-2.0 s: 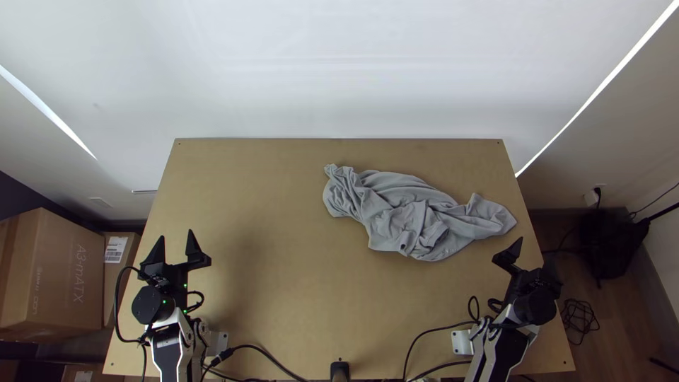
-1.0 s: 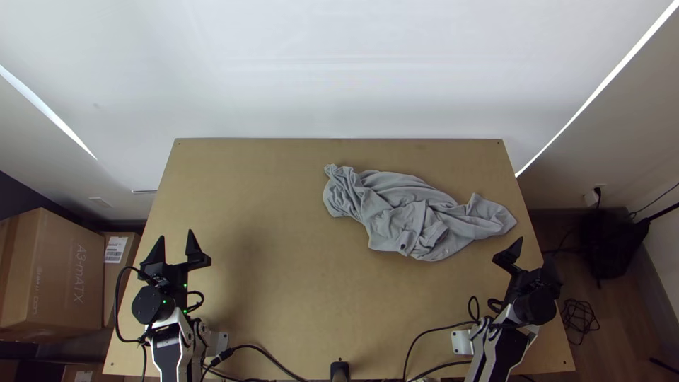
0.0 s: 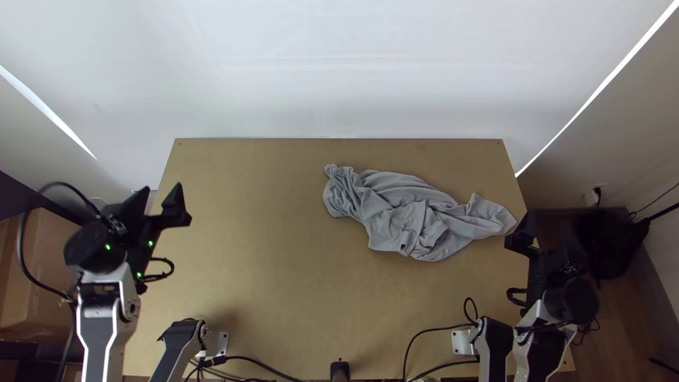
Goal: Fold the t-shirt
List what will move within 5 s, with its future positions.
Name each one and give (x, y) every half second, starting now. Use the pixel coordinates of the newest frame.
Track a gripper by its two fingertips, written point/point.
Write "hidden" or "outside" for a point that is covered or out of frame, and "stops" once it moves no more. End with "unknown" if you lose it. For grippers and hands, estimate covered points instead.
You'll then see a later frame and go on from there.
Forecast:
robot's left gripper: (154, 187)/(191, 184) (204, 147)/(237, 144) (241, 145)/(272, 142) (244, 138)/(275, 134) (245, 135)/(275, 132) (243, 134)/(274, 130) (240, 131)/(271, 127) (241, 131)/(271, 130) (279, 143)/(304, 147) (302, 155)/(326, 160) (314, 160)/(337, 166)
robot's right gripper: (528, 205)/(565, 219) (509, 171)/(543, 182) (443, 175)/(471, 187) (423, 188)/(446, 206) (417, 188)/(440, 205) (414, 187)/(437, 203) (413, 192)/(435, 208) (412, 196)/(435, 212) (424, 189)/(448, 206) (427, 187)/(452, 204) (429, 191)/(455, 206)

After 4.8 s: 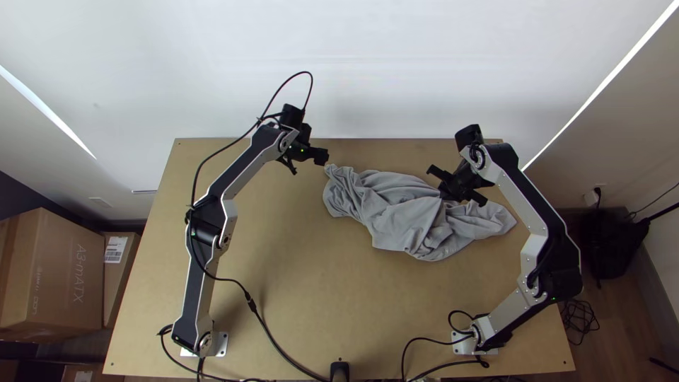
grey t-shirt: (415, 212) (415, 212) (415, 213) (413, 207) (388, 154) (376, 145) (363, 159) (348, 248) (339, 265) (330, 282) (331, 260)
robot's left gripper: (309, 158)/(332, 164) (321, 164)/(343, 169) (326, 172)/(348, 177) (316, 156)/(340, 157) (270, 95)/(299, 94) (204, 66)/(238, 64) (61, 86)/(98, 91) outside/(17, 202) (189, 216)/(215, 215) (235, 201)/(259, 199) (252, 171)/(274, 169)
robot's right gripper: (428, 188)/(453, 204) (429, 194)/(455, 209) (430, 192)/(456, 208) (451, 182)/(478, 199) (485, 122)/(511, 144) (541, 61)/(568, 86) (654, 86)/(678, 98) outside (455, 195)/(479, 201) (428, 182)/(451, 191) (422, 159)/(443, 169)

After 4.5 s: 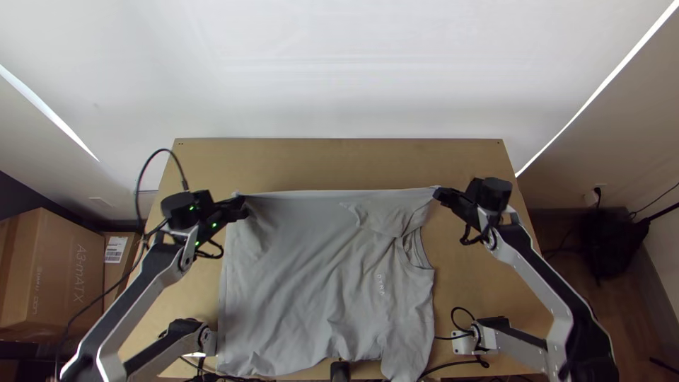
grey t-shirt: (330, 282) (331, 260) (333, 237) (334, 219) stops
robot's left gripper: (235, 201)/(259, 199) (252, 171)/(274, 169) (258, 142)/(280, 140) (240, 135)/(263, 130) (207, 110)/(235, 104) (188, 136)/(218, 130) (188, 151)/(219, 146) (189, 154)/(219, 148) (190, 156)/(220, 151) (212, 236)/(240, 244) (214, 270)/(235, 287)
robot's right gripper: (428, 182)/(451, 191) (422, 159)/(443, 169) (420, 137)/(441, 146) (445, 125)/(466, 139) (454, 155)/(478, 172) (436, 241)/(460, 258) (420, 269)/(446, 281) (412, 270)/(437, 281) (409, 268)/(434, 277) stops

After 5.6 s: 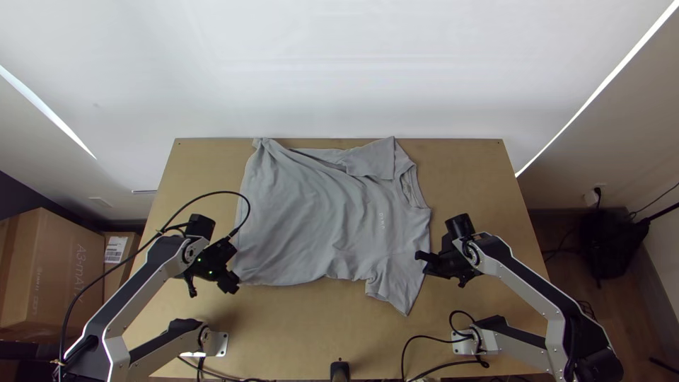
grey t-shirt: (334, 219) (336, 216) (337, 198) (339, 162) (342, 125) (343, 194) (345, 262) (343, 270) (341, 262) (339, 254) (336, 238)
robot's left gripper: (226, 272)/(244, 290) (224, 263)/(244, 280) (216, 213)/(242, 222) (179, 141)/(215, 147) (120, 79)/(168, 83) outside/(10, 119) outside/(58, 174) (186, 192)/(219, 197) (217, 187)/(244, 189) (224, 164)/(248, 162) (228, 146)/(251, 143)
robot's right gripper: (410, 266)/(435, 275) (428, 251)/(452, 262) (441, 219)/(467, 228) (457, 136)/(486, 145) (517, 41)/(552, 54) outside outside (473, 177)/(499, 184) (434, 171)/(458, 180) (421, 152)/(443, 161) (413, 136)/(434, 146)

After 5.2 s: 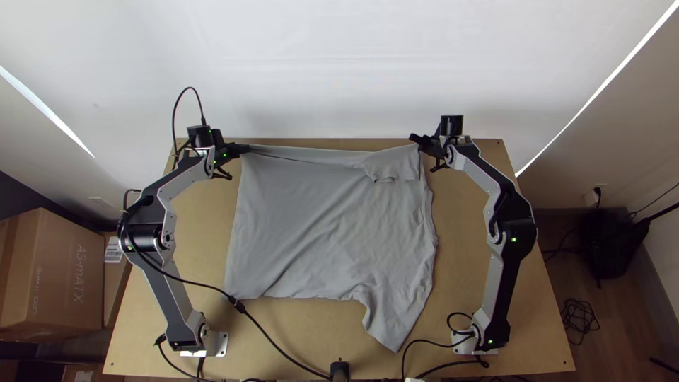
grey t-shirt: (335, 231) (335, 235) (335, 239) (335, 243) stops
robot's left gripper: (230, 150)/(253, 146) (228, 161)/(251, 156) (227, 178)/(250, 173) (226, 190)/(250, 185) (226, 199)/(249, 195) (224, 205)/(248, 202) (204, 200)/(229, 196) (198, 194)/(226, 192) (200, 195)/(228, 193) (204, 195)/(232, 194) (207, 198)/(236, 198)
robot's right gripper: (410, 136)/(432, 146) (413, 141)/(435, 151) (415, 164)/(438, 174) (414, 180)/(438, 190) (414, 195)/(438, 204) (418, 198)/(442, 207) (438, 212)/(464, 222) (432, 260)/(460, 271) (417, 296)/(448, 303) (405, 302)/(434, 307) (405, 309)/(434, 313)

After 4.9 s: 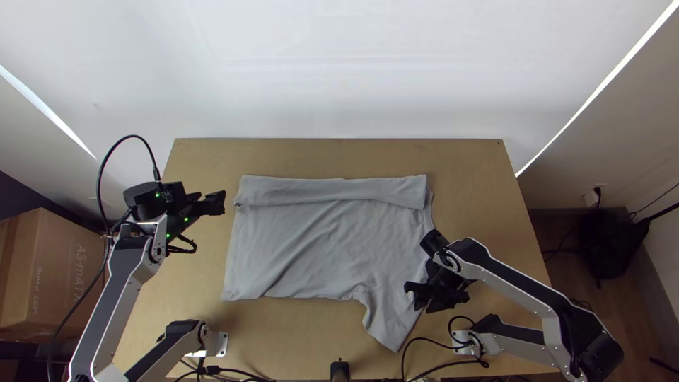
grey t-shirt: (335, 246) (335, 246) (335, 246) (335, 246) (335, 246) (335, 246) (336, 246) (336, 245) (336, 239) (335, 223) (334, 211)
robot's left gripper: (205, 195)/(233, 194) (212, 219)/(239, 231) (206, 254)/(227, 273) (205, 270)/(223, 290) (216, 282)/(229, 304) (220, 295)/(232, 316) (227, 289)/(239, 310) (217, 281)/(231, 299) (219, 252)/(235, 271) (219, 229)/(238, 244) (217, 193)/(238, 204)
robot's right gripper: (405, 308)/(434, 312) (404, 309)/(433, 312) (403, 312)/(432, 313) (403, 312)/(432, 313) (403, 312)/(432, 313) (403, 313)/(432, 313) (406, 309)/(434, 310) (418, 301)/(445, 303) (413, 270)/(441, 270) (418, 241)/(445, 244) (416, 202)/(442, 207)

